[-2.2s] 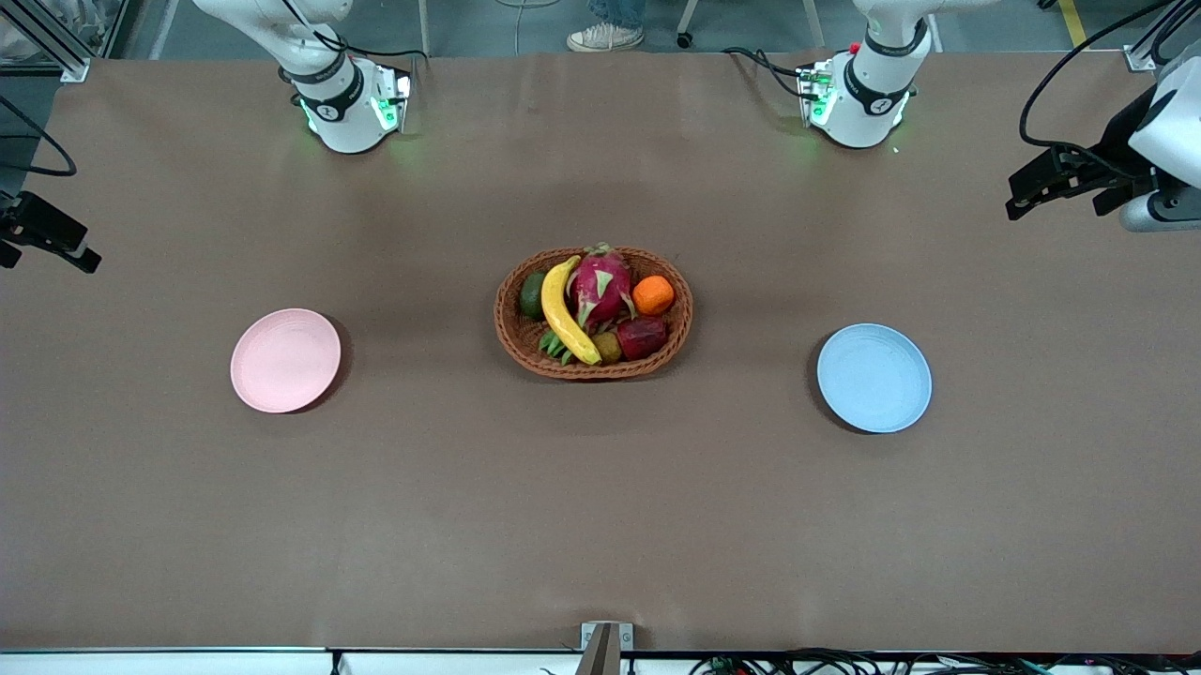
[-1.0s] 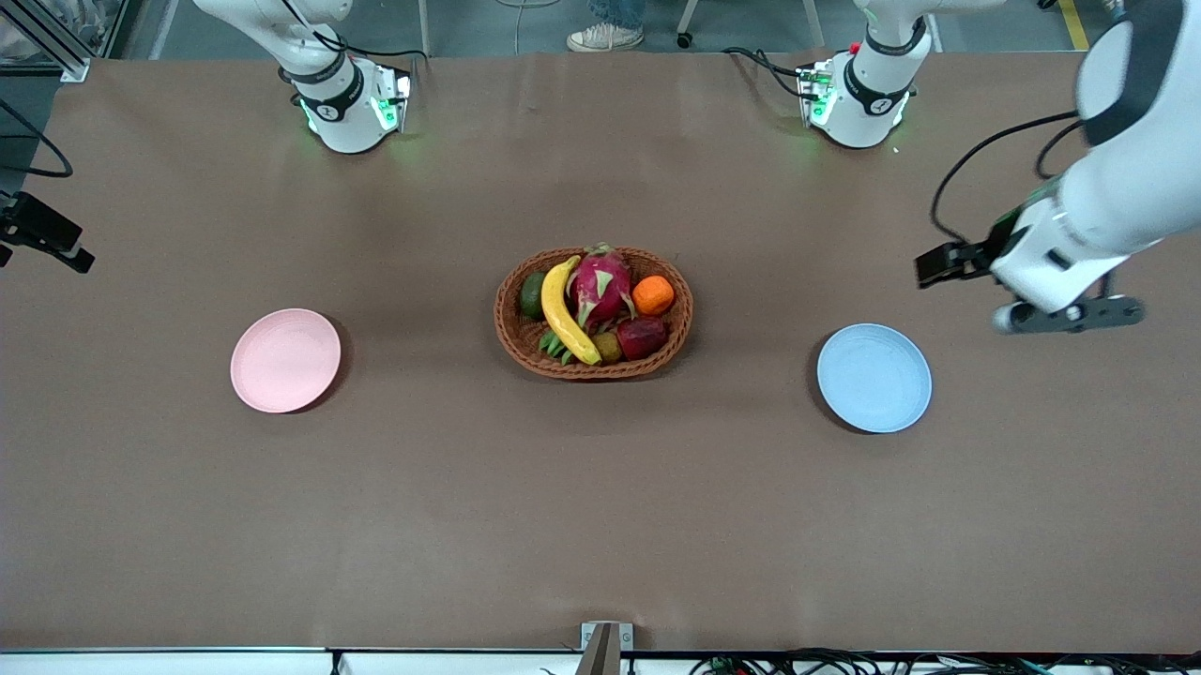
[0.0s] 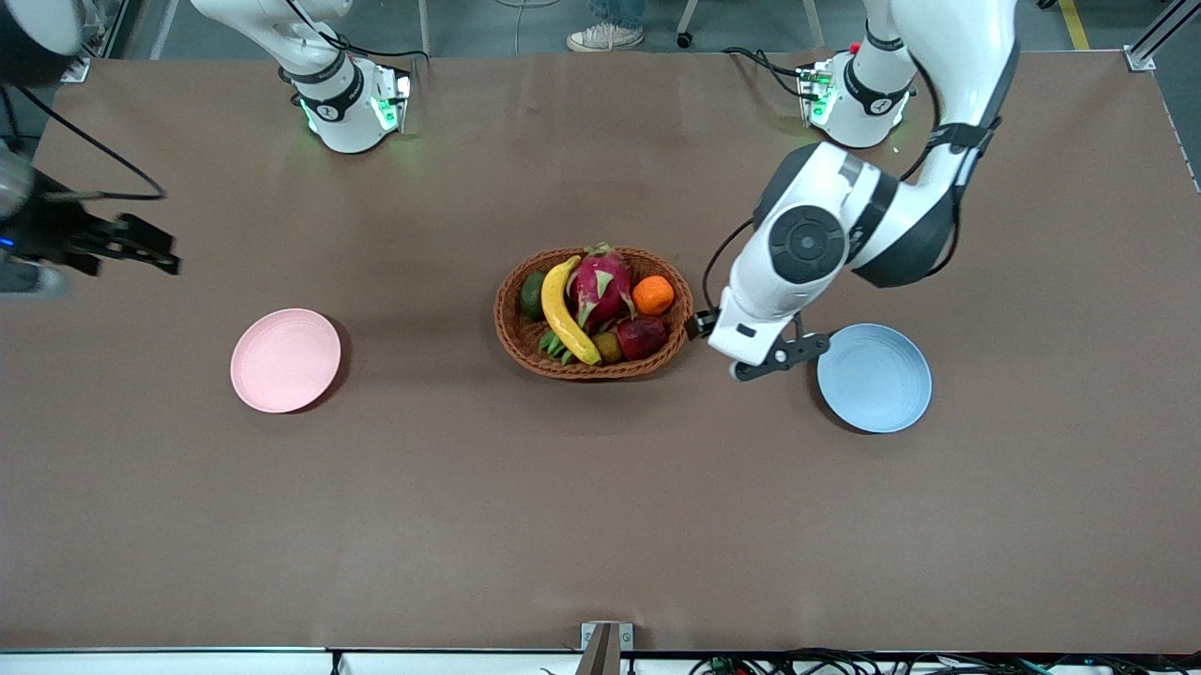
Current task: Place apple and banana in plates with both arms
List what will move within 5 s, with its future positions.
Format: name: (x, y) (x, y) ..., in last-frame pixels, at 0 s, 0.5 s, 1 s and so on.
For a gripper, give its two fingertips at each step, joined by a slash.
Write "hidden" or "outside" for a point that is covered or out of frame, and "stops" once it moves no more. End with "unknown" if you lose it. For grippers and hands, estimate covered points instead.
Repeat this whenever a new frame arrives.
dark red apple: (642, 337) hidden hidden hidden hidden hidden hidden (768, 352) (815, 358) (898, 369) (890, 371)
robot's left gripper: (702, 332)/(757, 313) (642, 332)/(693, 314) (624, 340)/(670, 323) (619, 343)/(664, 325) (620, 343)/(664, 325) (619, 341)/(659, 325) (627, 338)/(667, 322) (705, 345)/(749, 324) (820, 375)/(862, 351) (894, 379)/(934, 358) (876, 381)/(913, 361)
robot's right gripper: (101, 269)/(175, 267) (278, 309)/(337, 297) (396, 313)/(452, 299) (455, 317)/(506, 304) (494, 319)/(538, 307) (508, 321)/(549, 309) (520, 316)/(560, 303) (525, 319)/(564, 306) (530, 318)/(569, 305) (538, 319)/(576, 307) (548, 319)/(569, 313)

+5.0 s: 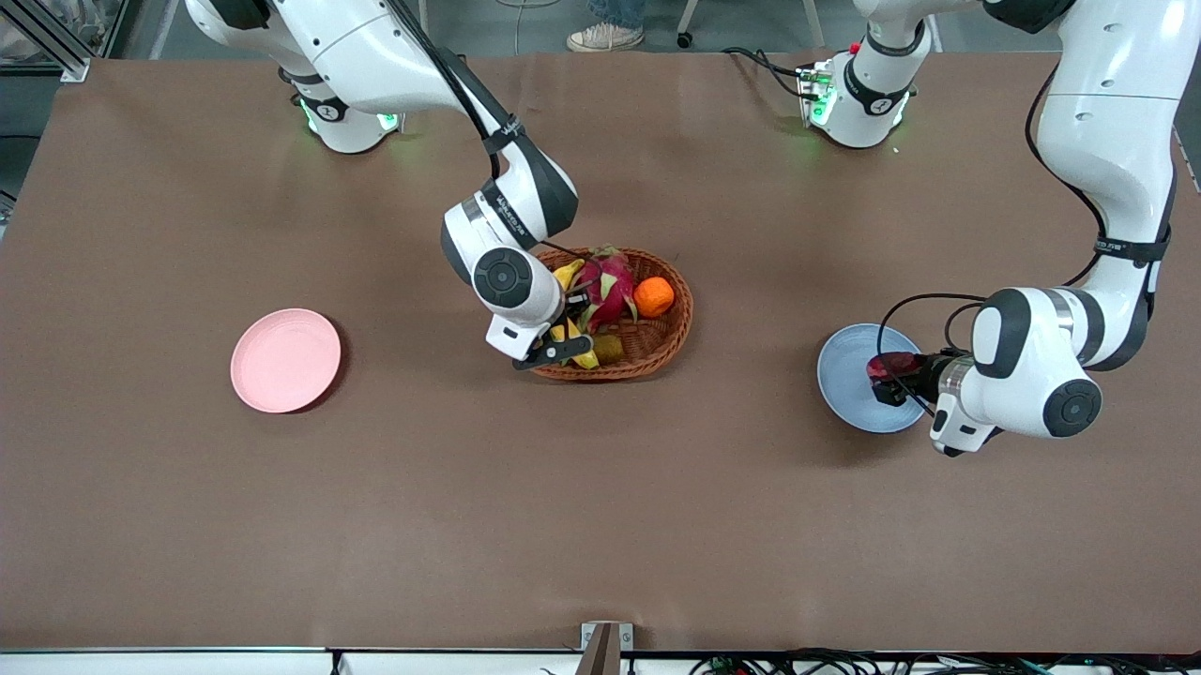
yellow banana: (567, 315) (536, 320) (424, 342) (298, 371) (276, 365) (276, 361) (283, 358) stops
robot's left gripper: (876, 381)/(913, 361) (875, 383)/(914, 362) (889, 384)/(936, 360) (939, 385)/(993, 361) (1008, 366)/(1079, 351) (1033, 282)/(1115, 271) (1021, 236)/(1102, 232) (1002, 227)/(1082, 223) (999, 222)/(1078, 220) (1005, 208)/(1087, 206) (1005, 206)/(1087, 203)
robot's right gripper: (548, 319)/(569, 313) (550, 323)/(571, 319) (409, 336)/(432, 331) (257, 373)/(282, 372) (249, 360)/(270, 359) (265, 352)/(289, 351) (189, 355)/(244, 353) (66, 328)/(140, 324) (7, 317)/(88, 321) outside/(78, 290) (23, 262)/(101, 265)

